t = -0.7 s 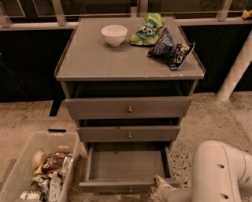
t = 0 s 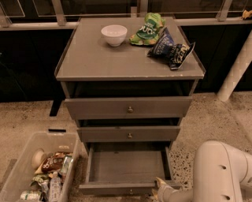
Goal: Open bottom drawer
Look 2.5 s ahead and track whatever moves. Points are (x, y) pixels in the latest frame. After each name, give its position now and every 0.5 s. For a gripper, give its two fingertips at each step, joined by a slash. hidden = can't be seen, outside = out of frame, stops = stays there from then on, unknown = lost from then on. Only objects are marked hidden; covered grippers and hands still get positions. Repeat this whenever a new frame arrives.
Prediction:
robot gripper: (156, 178)/(152, 189) (157, 179)/(153, 191) (158, 182)/(154, 194) (158, 183)/(154, 195) stops

